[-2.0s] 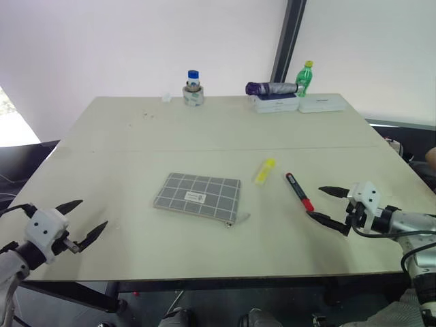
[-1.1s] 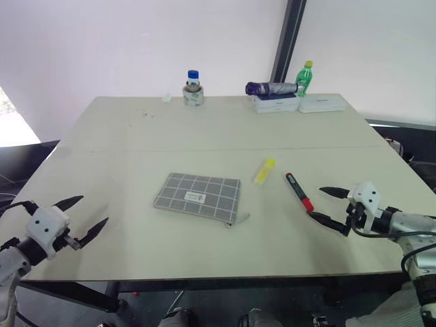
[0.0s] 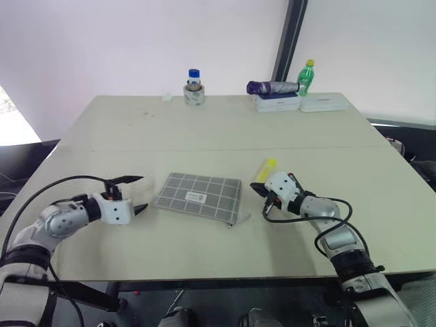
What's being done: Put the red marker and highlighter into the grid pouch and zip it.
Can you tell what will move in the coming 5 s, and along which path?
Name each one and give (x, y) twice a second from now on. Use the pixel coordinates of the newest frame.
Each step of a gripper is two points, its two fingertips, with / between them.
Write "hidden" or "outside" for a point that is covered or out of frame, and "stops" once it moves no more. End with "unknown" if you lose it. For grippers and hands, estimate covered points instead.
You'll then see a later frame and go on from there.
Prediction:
gray grid pouch: (199, 196) (201, 196) (207, 195) (212, 196) (178, 181) (192, 179) (192, 167) (193, 167) (194, 173) (198, 180) (197, 179)
left gripper: (144, 177)/(149, 204) (160, 174)/(161, 201) (172, 187)/(170, 204) (178, 195)/(175, 200) (140, 181)/(139, 189) (157, 187)/(157, 194) (155, 172)/(155, 179) (156, 173)/(157, 181) (160, 177)/(160, 185) (163, 181)/(164, 188) (167, 193)/(168, 199)
right gripper: (251, 184)/(249, 185) (246, 183)/(245, 185) (246, 181)/(245, 182) (247, 181)/(245, 183) (260, 170)/(243, 192) (230, 189)/(213, 208) (225, 179)/(206, 193) (205, 183)/(194, 191) (184, 187)/(179, 192) (172, 194)/(170, 197) (170, 199)/(169, 201)

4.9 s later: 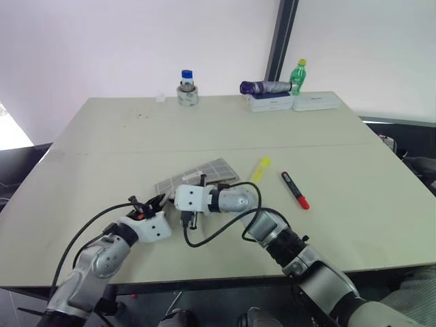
gray grid pouch: (196, 178) (202, 185) (191, 180) (179, 176) (175, 174) (178, 174) (180, 174) (182, 173) (185, 172) (194, 175) (203, 178)
yellow highlighter: (264, 172) (264, 172) (264, 172) (264, 172) (264, 171) (262, 170) (253, 164) (242, 157) (227, 169) (219, 178) (211, 188)
left gripper: (166, 193)/(166, 199) (173, 193)/(173, 200) (160, 187)/(161, 194) (148, 181)/(149, 188) (143, 179)/(145, 187) (145, 180)/(147, 187) (148, 179)/(149, 186) (150, 177)/(151, 185) (153, 177)/(154, 185) (163, 183)/(164, 190) (174, 188)/(173, 195)
right gripper: (170, 198)/(168, 200) (171, 206)/(170, 208) (216, 197)/(209, 202) (261, 188)/(247, 196) (281, 183)/(266, 190) (265, 171)/(255, 176) (255, 164)/(247, 169) (247, 159)/(239, 164) (236, 171)/(228, 179) (225, 180)/(219, 187) (214, 188)/(210, 194)

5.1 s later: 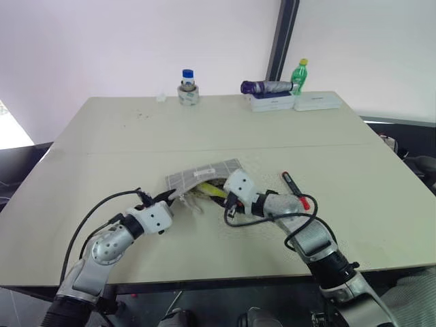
gray grid pouch: (205, 178) (204, 184) (205, 187) (207, 187) (209, 186) (209, 185) (209, 185) (212, 185) (214, 187) stops
red and black marker: (299, 191) (299, 191) (299, 191) (299, 191) (299, 191) (301, 192) (243, 202) (226, 196) (221, 194) (228, 199) (216, 194)
left gripper: (176, 189)/(175, 196) (175, 189)/(174, 196) (175, 188)/(174, 196) (175, 187)/(174, 195) (174, 186)/(174, 193) (174, 187)/(174, 194) (175, 185)/(175, 192) (180, 187)/(179, 194) (182, 188)/(181, 195) stops
right gripper: (212, 190)/(208, 196) (209, 190)/(206, 200) (229, 185)/(220, 205) (275, 185)/(256, 201) (321, 185)/(293, 196) (302, 194)/(296, 197) (248, 202)/(244, 208) (229, 195)/(227, 202) (226, 192)/(224, 201) (232, 197)/(231, 204) (219, 191)/(217, 198)

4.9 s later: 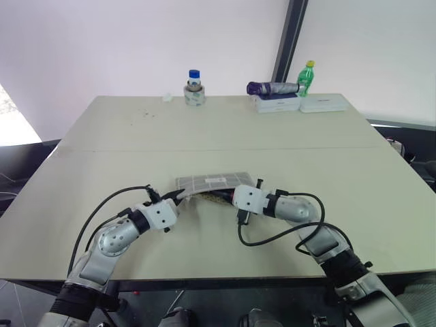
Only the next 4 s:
gray grid pouch: (216, 186) (217, 189) (223, 193) (228, 193) (228, 191) (223, 190) (217, 189) (220, 193) (222, 194)
left gripper: (185, 189)/(184, 196) (186, 189)/(184, 197) (190, 193)/(188, 200) (196, 192)/(193, 199) (197, 189)/(195, 197) (190, 191)/(188, 199) (183, 193)/(181, 201) (169, 191)/(182, 213) (125, 199)/(146, 222)
right gripper: (217, 191)/(216, 196) (228, 191)/(222, 207) (218, 207)/(209, 226) (206, 209)/(194, 224) (207, 198)/(194, 209) (232, 203)/(224, 210) (258, 207)/(255, 211) (266, 201)/(258, 216) (289, 188)/(277, 209)

